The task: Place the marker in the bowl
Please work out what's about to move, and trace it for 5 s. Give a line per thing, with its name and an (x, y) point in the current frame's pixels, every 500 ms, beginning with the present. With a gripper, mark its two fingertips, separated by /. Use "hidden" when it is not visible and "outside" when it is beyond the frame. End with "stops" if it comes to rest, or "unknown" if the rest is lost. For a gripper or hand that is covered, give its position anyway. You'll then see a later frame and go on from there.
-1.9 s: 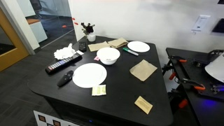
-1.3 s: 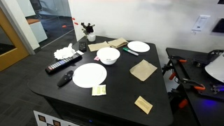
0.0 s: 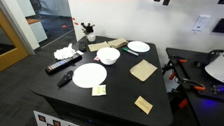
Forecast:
gripper: (164, 6)/(156, 2) (157, 20)/(149, 19) (149, 28)/(142, 30) (146, 32)/(140, 35) (146, 32)/(139, 36) (143, 34)/(137, 38) (139, 39)/(133, 43) (137, 43)/(131, 47) (136, 45)/(130, 49) (134, 46)/(128, 51) (131, 49)/(127, 52)

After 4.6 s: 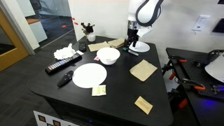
marker with green cap: (131, 51) (131, 51) (130, 51) (129, 46) (127, 37) (124, 34) (121, 36) (118, 38) (115, 40) (112, 43) (109, 45)
gripper: (134, 47)/(127, 51) (130, 50)/(127, 52) (129, 50)/(127, 52) (128, 44)/(126, 46) (126, 35)/(124, 36) (122, 32)/(119, 32) (117, 30)/(114, 31) (116, 33)/(112, 34) (115, 38)/(112, 39) (112, 39)/(109, 40) (109, 41)/(105, 42)

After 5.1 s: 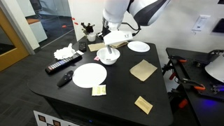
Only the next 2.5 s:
marker with green cap: (108, 46) (107, 48) (107, 50) (107, 52) stops
gripper: (108, 42)/(105, 43) (106, 45)/(102, 46) (108, 43)/(97, 45) (108, 37)/(95, 39) (112, 28)/(98, 29) (116, 20)/(101, 20)

